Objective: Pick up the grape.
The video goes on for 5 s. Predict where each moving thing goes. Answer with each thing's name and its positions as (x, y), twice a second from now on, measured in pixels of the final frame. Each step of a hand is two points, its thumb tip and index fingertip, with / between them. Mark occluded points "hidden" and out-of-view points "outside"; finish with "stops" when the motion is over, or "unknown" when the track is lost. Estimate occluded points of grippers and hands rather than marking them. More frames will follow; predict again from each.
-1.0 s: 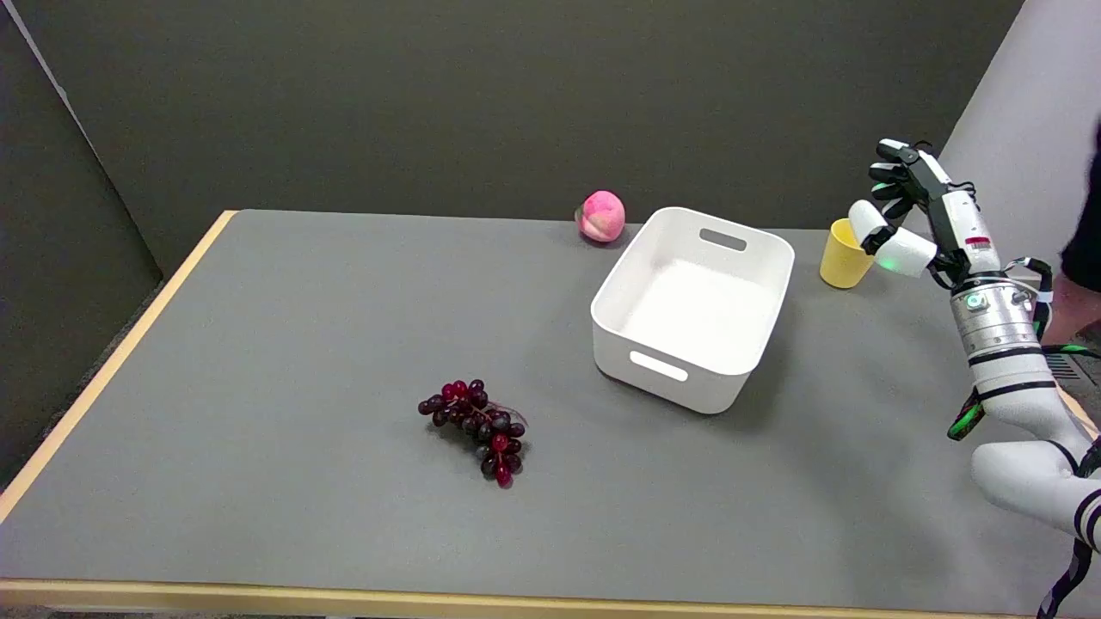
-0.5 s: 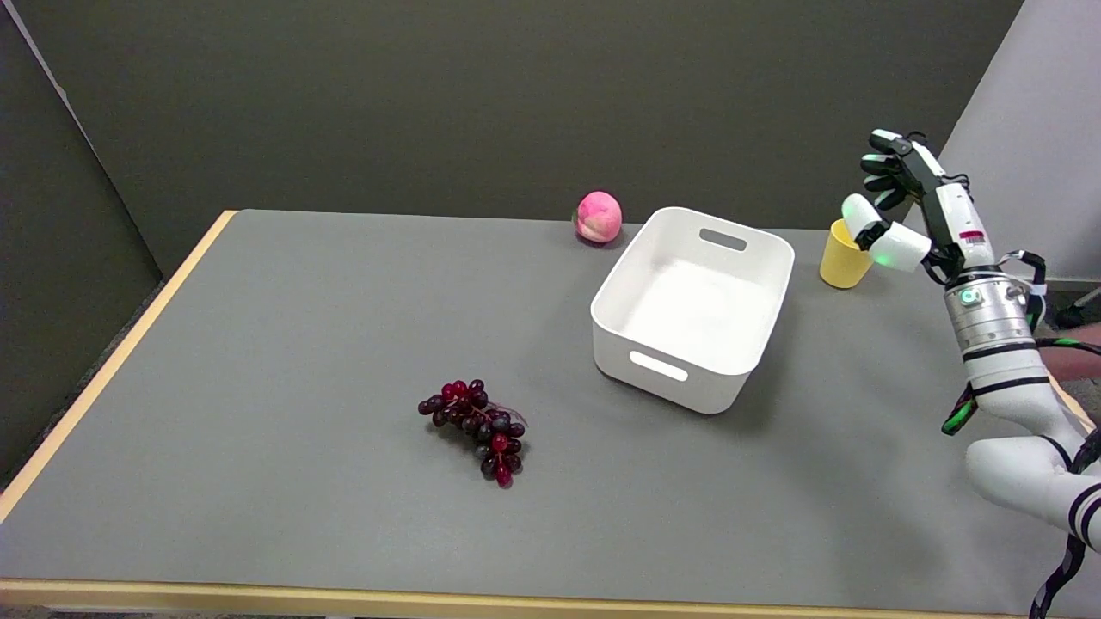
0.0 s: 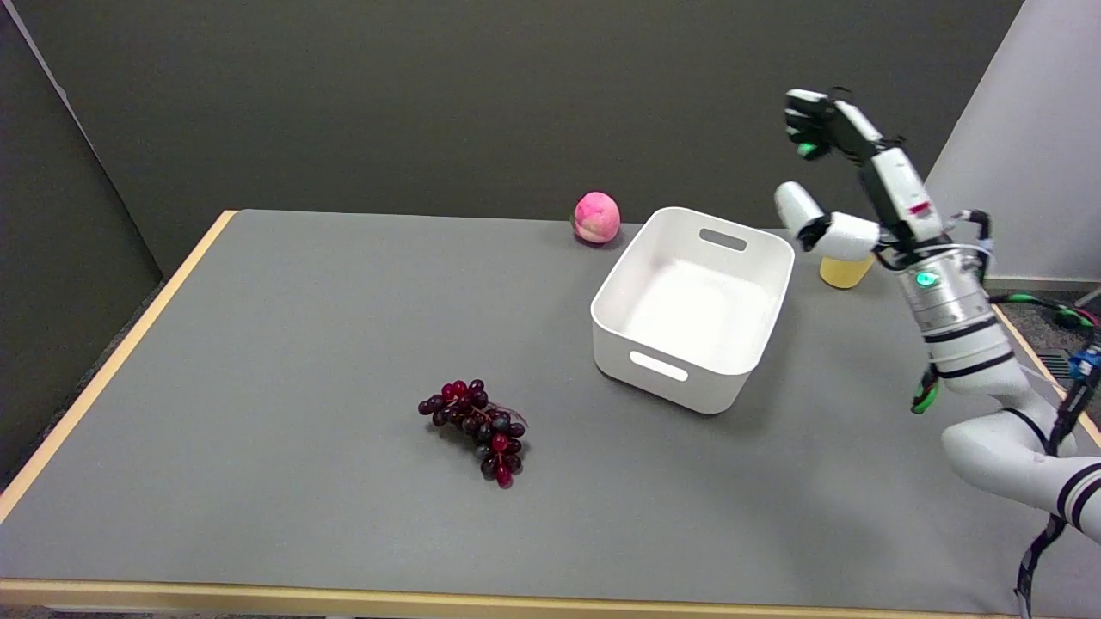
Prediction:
white five-fingered robot hand: (784, 189)/(790, 117) (643, 263)/(624, 141) (544, 351)/(506, 216) (482, 419)/(423, 278) (453, 467)/(391, 319) (415, 481)/(361, 341) (392, 455)/(356, 327) (405, 433)/(388, 317) (430, 433)/(426, 327) (444, 442)/(440, 340) (458, 451)/(455, 353)

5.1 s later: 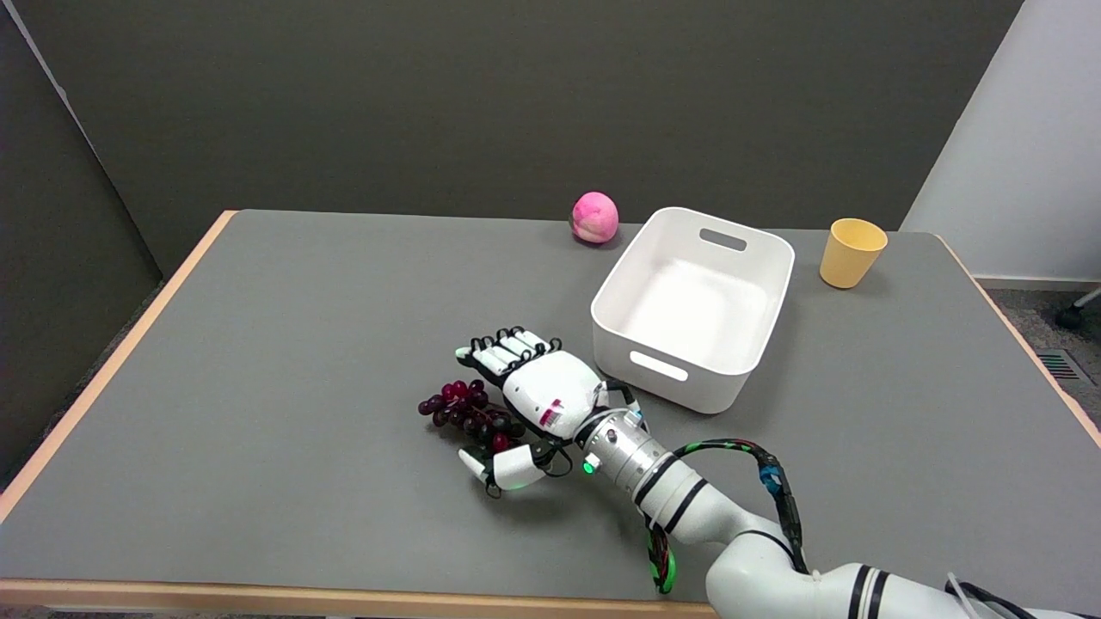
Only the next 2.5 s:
bunch of dark red grapes: (477, 426) (471, 423) (468, 421) (466, 425) (473, 406) (468, 304)
white five-fingered robot hand: (461, 452)/(458, 356) (466, 452)/(458, 371) (471, 447)/(465, 383) (483, 444)/(482, 406) (480, 421)/(478, 385) (477, 325)/(473, 282)

